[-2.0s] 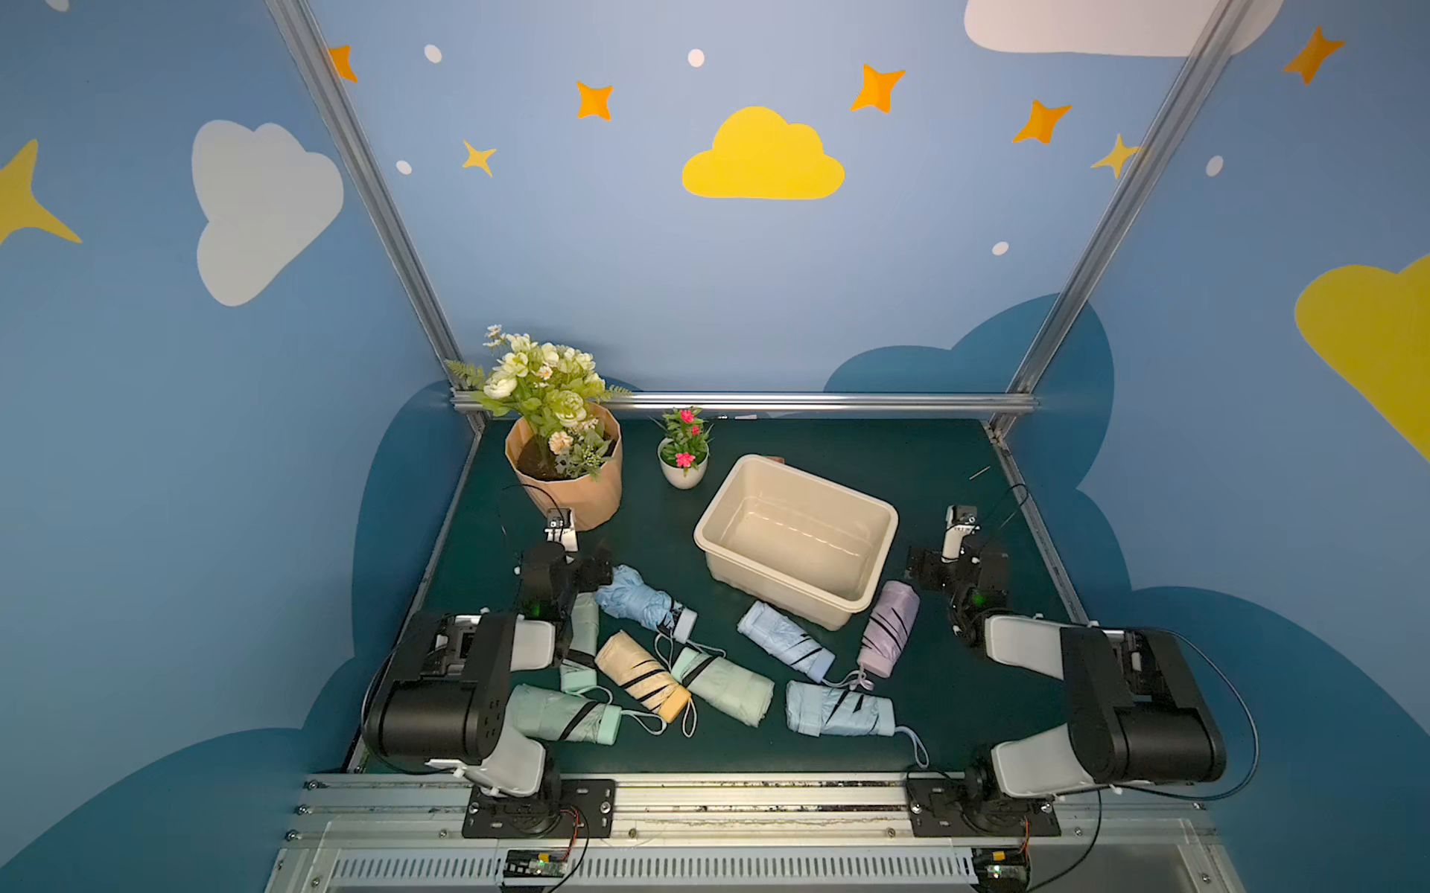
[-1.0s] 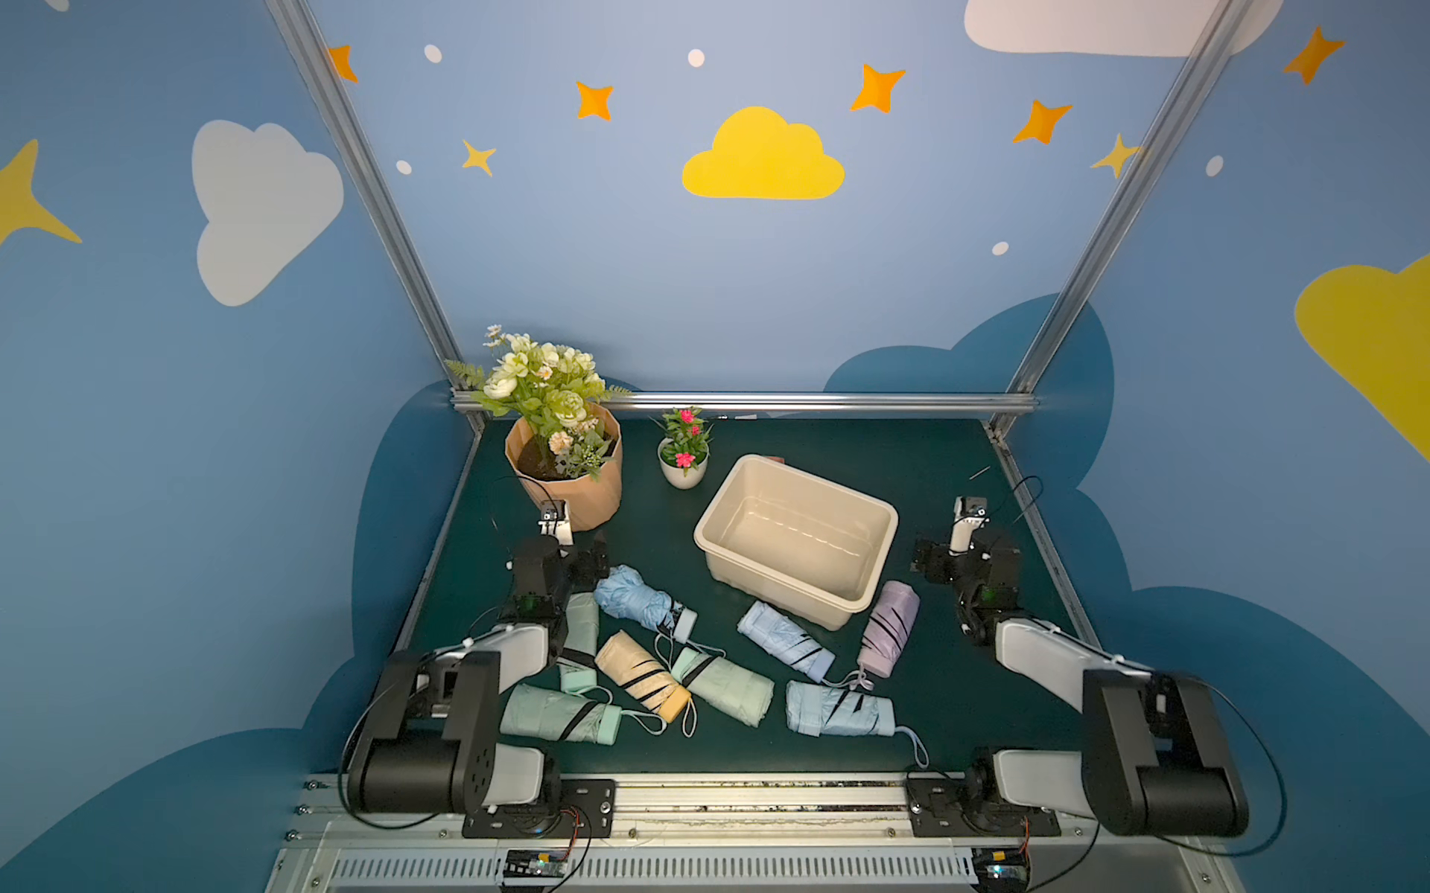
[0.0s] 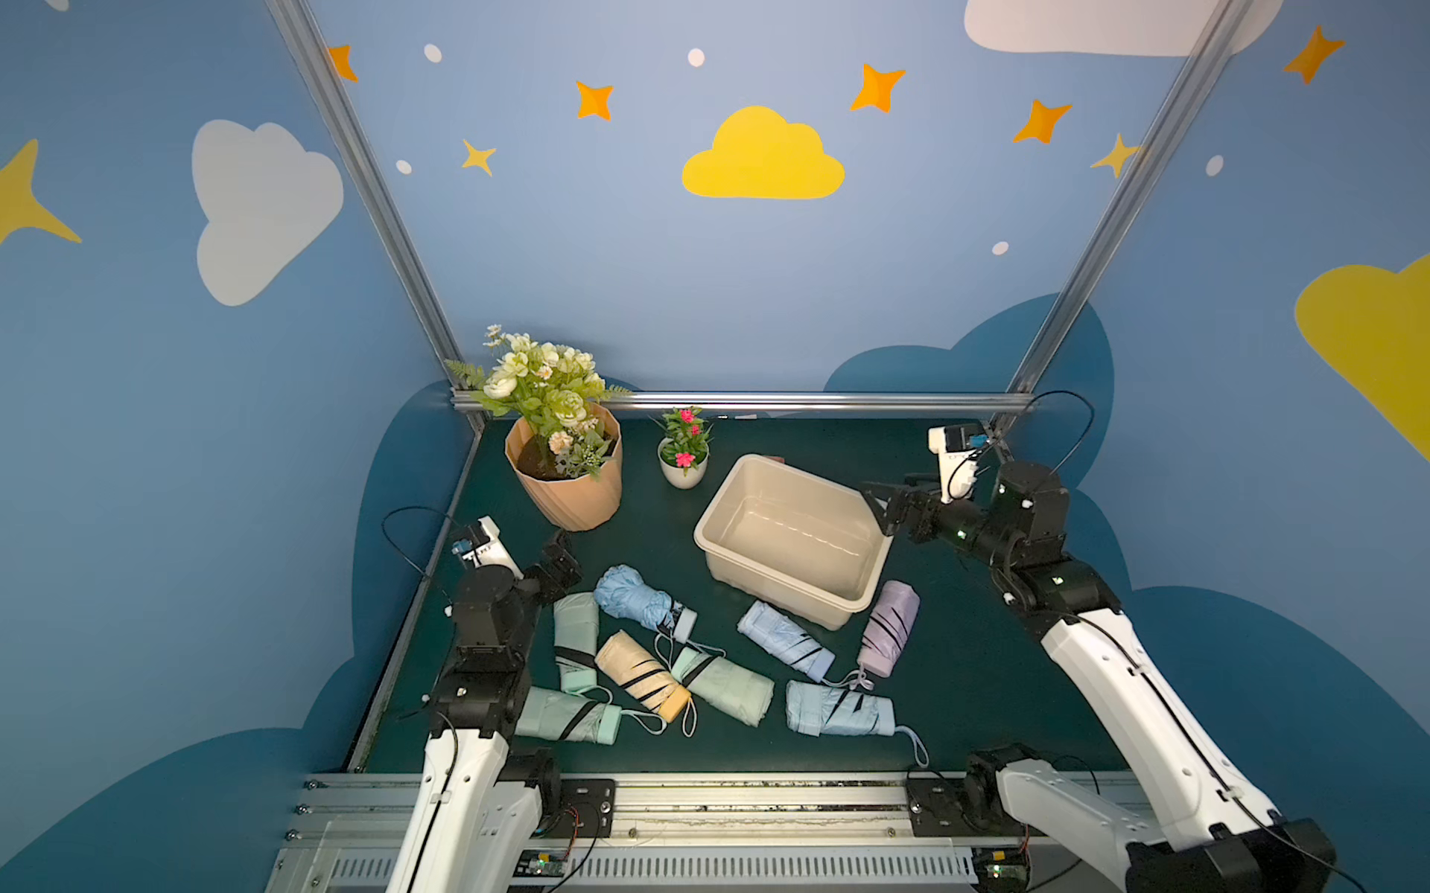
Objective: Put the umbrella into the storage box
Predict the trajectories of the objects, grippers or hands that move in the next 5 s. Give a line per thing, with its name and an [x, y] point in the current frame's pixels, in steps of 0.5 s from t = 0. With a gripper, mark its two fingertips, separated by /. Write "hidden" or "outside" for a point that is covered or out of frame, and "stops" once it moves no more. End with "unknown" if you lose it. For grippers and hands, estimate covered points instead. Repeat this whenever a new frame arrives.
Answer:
robot's left gripper: [509, 560]/[561, 533] [521, 578]/[567, 546] [524, 586]/[568, 551] [523, 592]/[567, 556] stops
robot's right gripper: [862, 487]/[904, 477] [764, 584]/[793, 539] [726, 658]/[744, 606] [714, 692]/[732, 642] [722, 700]/[743, 647] [724, 703]/[747, 651] [725, 707]/[747, 655] [717, 714]/[739, 663] [723, 703]/[734, 677] [722, 697]/[731, 678] [724, 680]/[733, 660]

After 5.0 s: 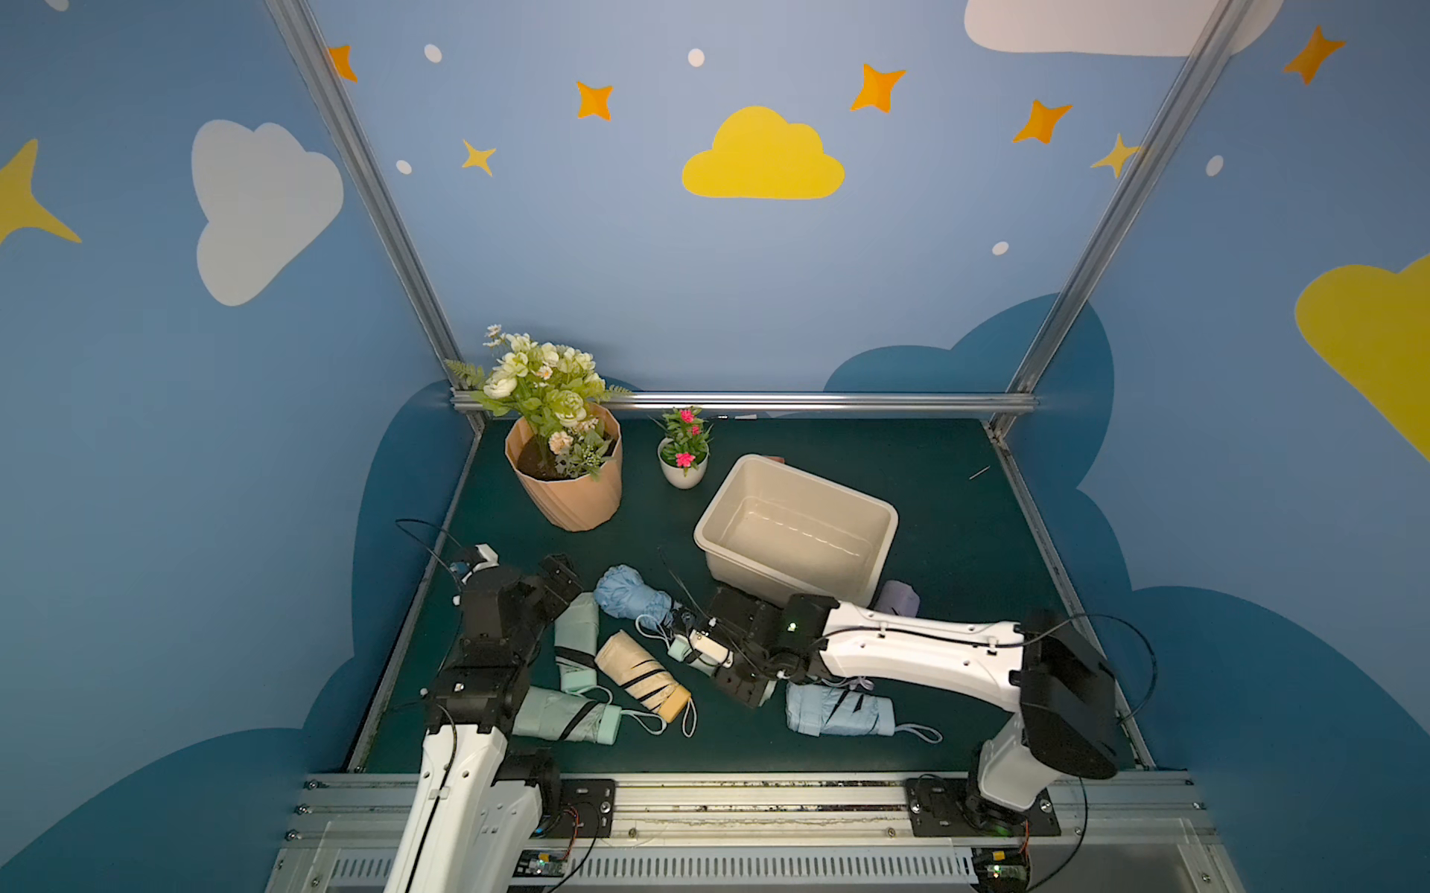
mint green folded umbrella: [724, 668] [730, 615] [772, 532] [817, 516] [844, 520] [841, 517] [819, 508] [806, 505] [780, 543] [790, 573] [793, 578]
robot's left gripper: [522, 598]/[563, 559] [526, 598]/[567, 559] [544, 587]/[582, 552] [647, 521]/[691, 514] [715, 493]/[745, 502] [710, 513]/[717, 514] [709, 519]/[720, 522] [669, 511]/[711, 512] [590, 551]/[634, 529] [570, 566]/[611, 537] [583, 576]/[622, 547]
robot's right gripper: [724, 680]/[733, 660] [730, 633]/[743, 614] [766, 546]/[786, 536] [801, 521]/[821, 523] [830, 526]/[850, 530] [834, 527]/[853, 531] [808, 508]/[824, 503] [805, 518]/[813, 502] [778, 563]/[780, 546] [797, 594]/[798, 576] [796, 587]/[802, 540]

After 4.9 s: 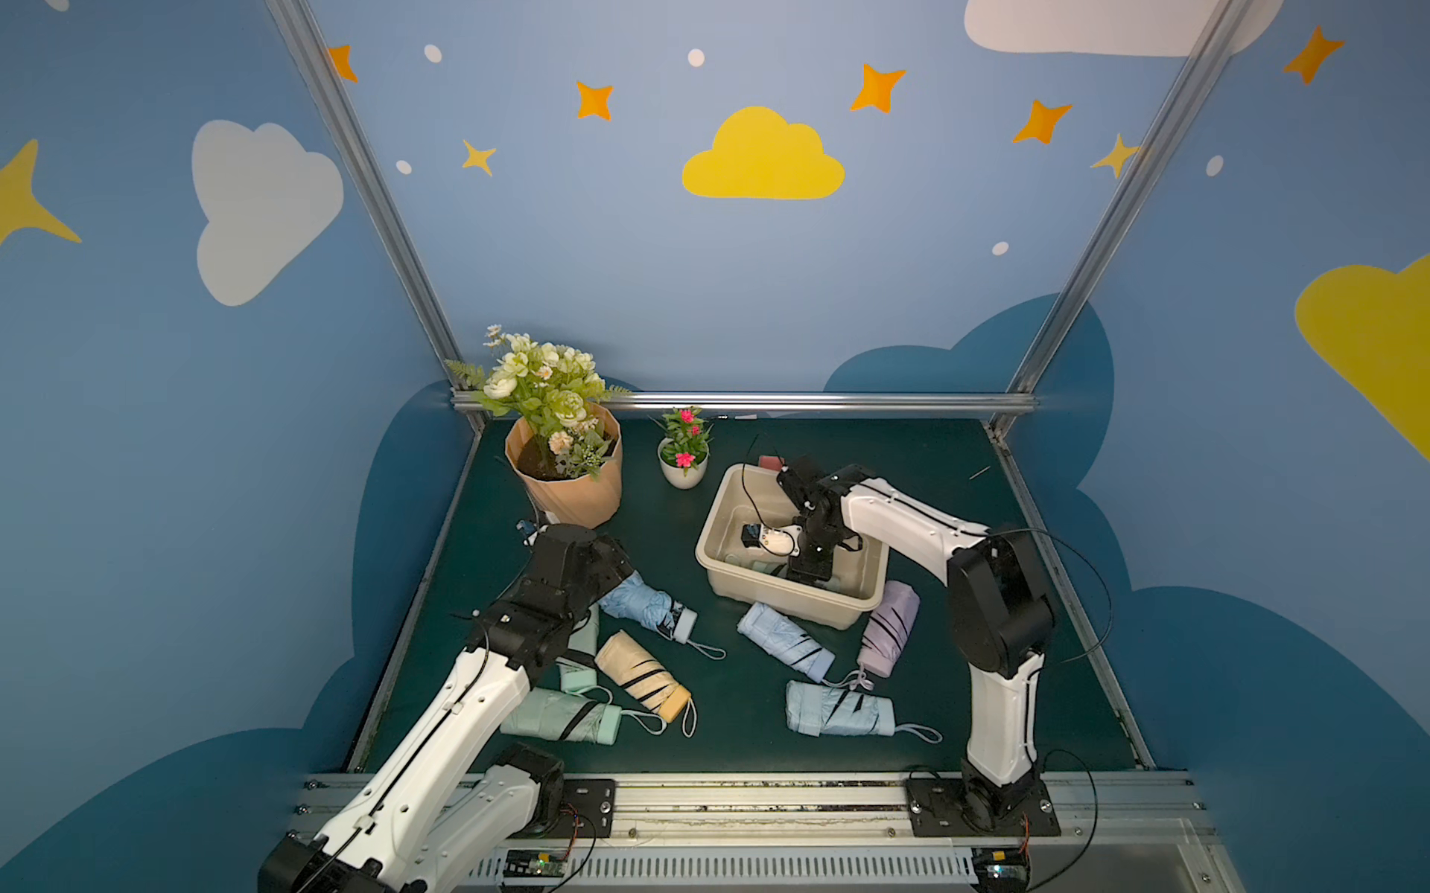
crumpled blue folded umbrella: [643, 603] [643, 603] [643, 603] [643, 603] [643, 603] [643, 604] [641, 605] [632, 592] [636, 557] [699, 492] [760, 501]
robot's left gripper: [578, 574]/[618, 544] [598, 571]/[634, 540] [595, 596]/[628, 559] [606, 602]/[639, 564] [637, 622]/[666, 584] [644, 629]/[665, 596] [648, 625]/[661, 602] [630, 612]/[644, 590] [622, 568]/[643, 550] [692, 487]/[720, 496] [761, 488]/[770, 514]
robot's right gripper: [795, 597]/[800, 552] [815, 554]/[826, 499] [778, 564]/[805, 518] [748, 578]/[776, 536] [748, 576]/[777, 533] [751, 578]/[779, 534] [751, 579]/[779, 535] [750, 582]/[779, 538] [761, 567]/[798, 528] [849, 521]/[902, 510] [905, 540]/[966, 535]

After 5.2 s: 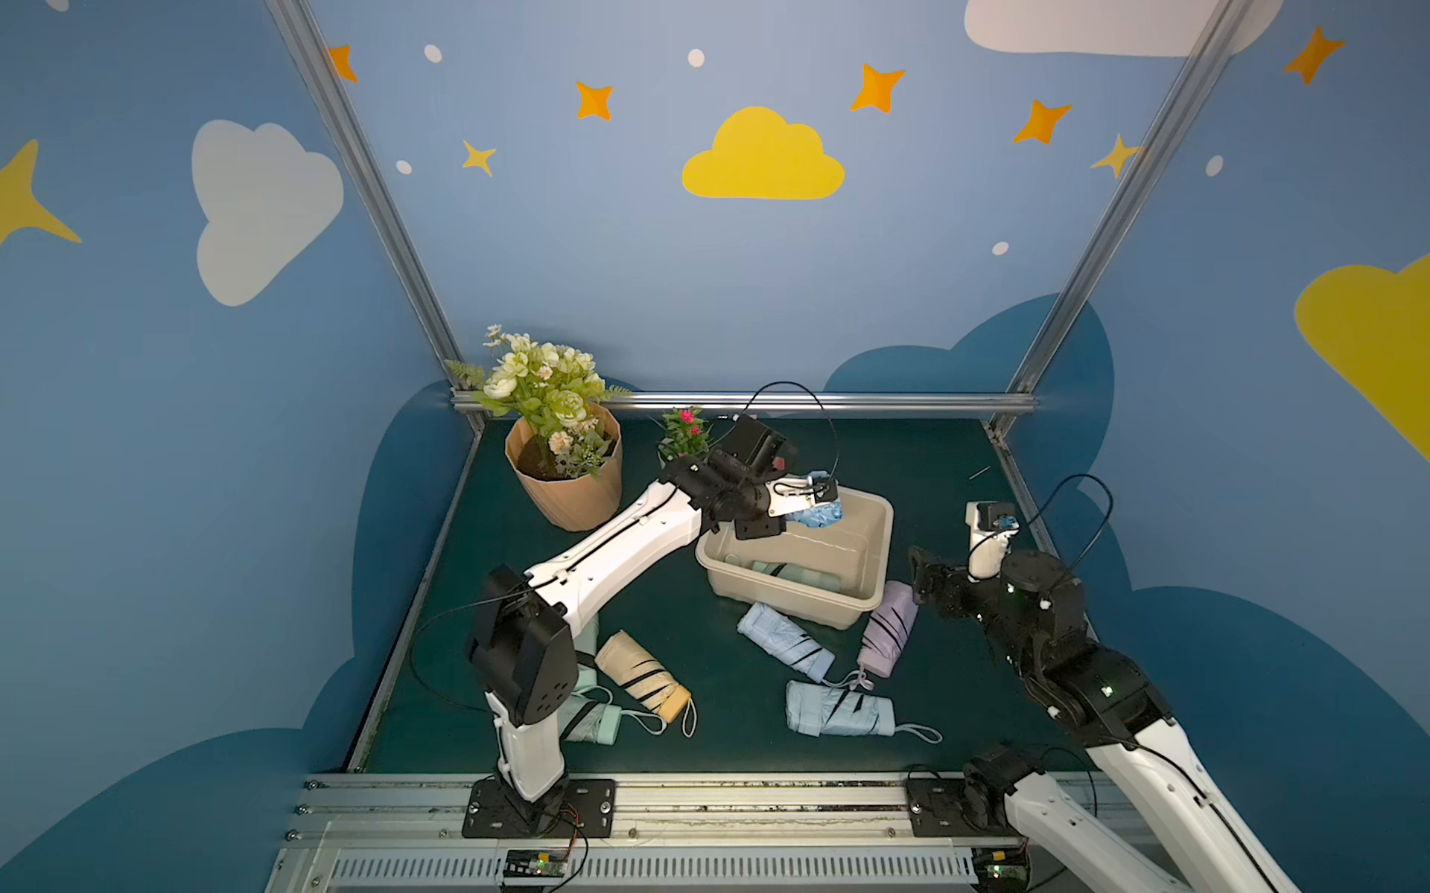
crumpled blue folded umbrella: [789, 505] [800, 532] [798, 559] [801, 552] stops
robot's left gripper: [777, 491]/[781, 517] [789, 519]/[786, 543] [791, 549]/[788, 571] [802, 526]/[800, 575] [807, 457]/[822, 519] [635, 448]/[693, 456] [530, 526]/[571, 485] [453, 583]/[495, 528] [446, 616]/[485, 557] [453, 613]/[490, 554] [461, 616]/[497, 558]
robot's right gripper: [913, 548]/[976, 545] [923, 556]/[987, 554] [931, 557]/[997, 555] [931, 556]/[998, 552] [908, 547]/[970, 536] [814, 565]/[853, 526] [672, 684]/[690, 622] [623, 701]/[645, 643] [626, 690]/[652, 636] [624, 688]/[649, 639] [627, 687]/[648, 647]

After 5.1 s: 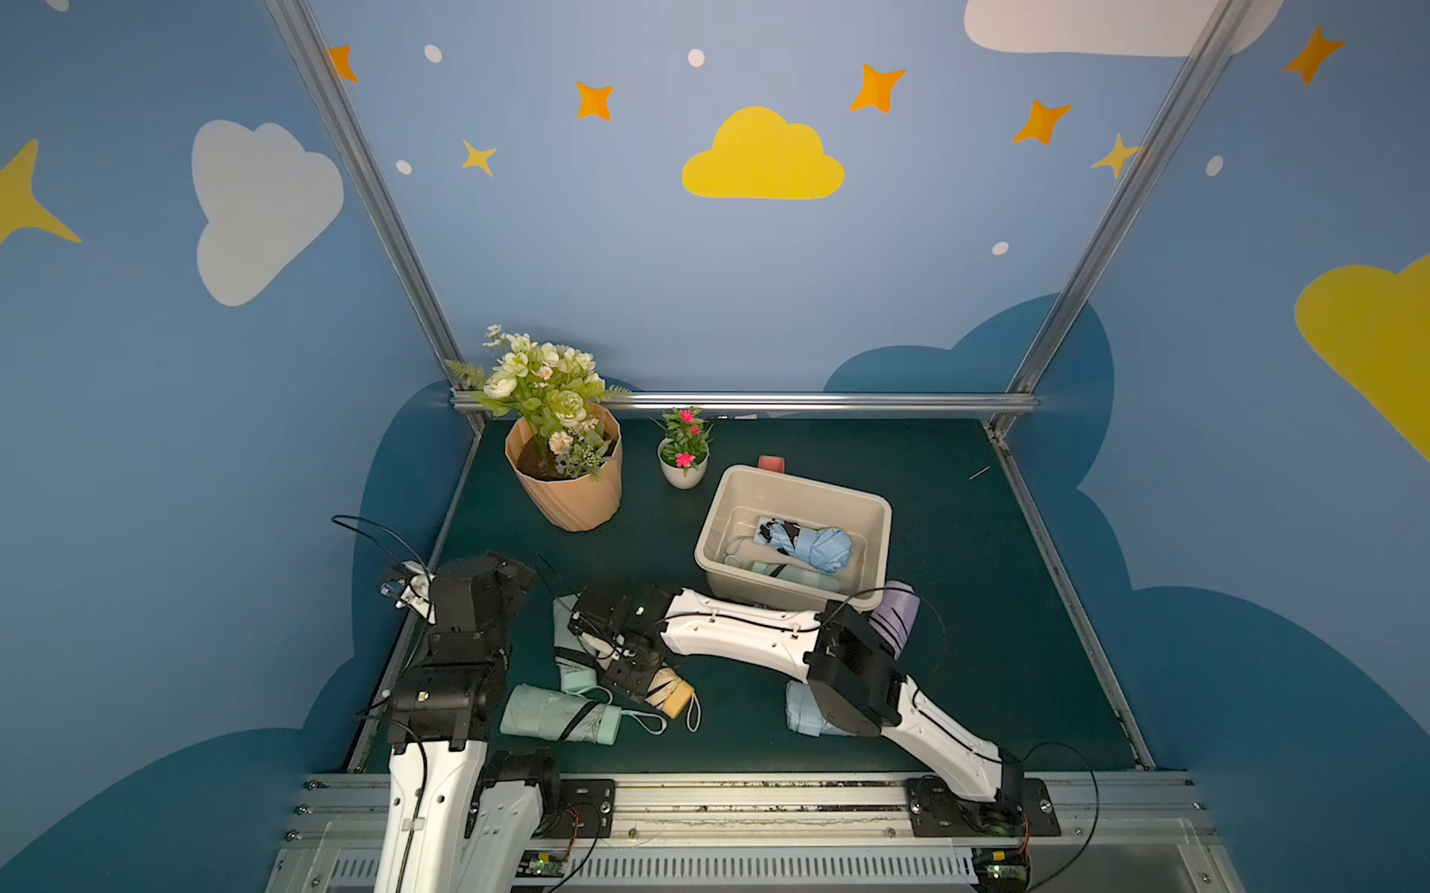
beige-orange folded umbrella: [646, 674] [647, 673] [656, 671] [669, 657] [693, 622] [761, 539] [812, 494] [813, 498] [800, 531] [788, 549] [777, 558]
robot's left gripper: [461, 616]/[498, 558] [460, 615]/[499, 558] [439, 623]/[478, 562] [425, 635]/[463, 572] [451, 612]/[497, 557] [512, 607]/[556, 563] [540, 616]/[583, 575] [556, 618]/[597, 577] [547, 620]/[591, 581] [549, 632]/[595, 596] [549, 625]/[600, 602]
robot's right gripper: [628, 686]/[647, 649] [630, 686]/[645, 655] [636, 688]/[649, 658] [650, 671]/[664, 641] [665, 627]/[681, 598] [741, 542]/[760, 518] [798, 489]/[816, 468] [797, 490]/[811, 468] [781, 541]/[790, 520] [781, 550]/[794, 513] [774, 540]/[798, 491]

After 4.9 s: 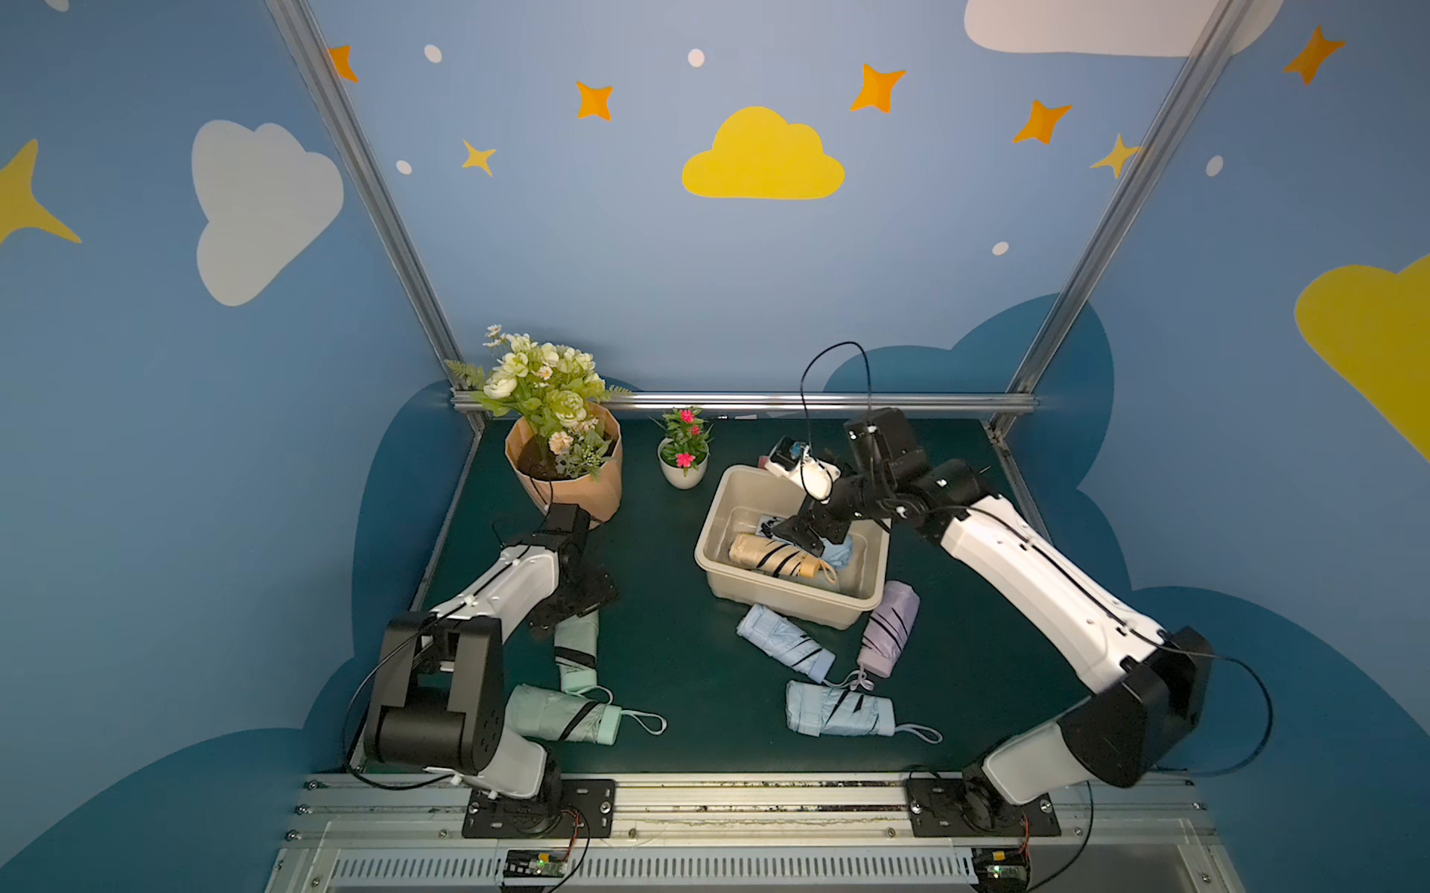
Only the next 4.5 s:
slim mint green folded umbrella: [576, 641] [577, 641] [581, 638] [584, 605] [603, 541] [681, 526] [759, 534] [787, 541] stops
robot's left gripper: [551, 626]/[602, 601] [549, 636]/[602, 616] [570, 640]/[598, 630] [570, 614]/[592, 604] [588, 530]/[613, 527] [692, 503]/[710, 525] [773, 520]/[773, 547] [794, 527]/[789, 551] [799, 499]/[794, 554] [754, 437]/[789, 496]
robot's right gripper: [774, 532]/[797, 483] [761, 566]/[786, 523] [741, 564]/[764, 522] [742, 565]/[765, 525] [749, 548]/[778, 511] [804, 515]/[846, 499] [882, 516]/[937, 516] [922, 525]/[981, 530] [912, 527]/[971, 530] [880, 531]/[935, 526]

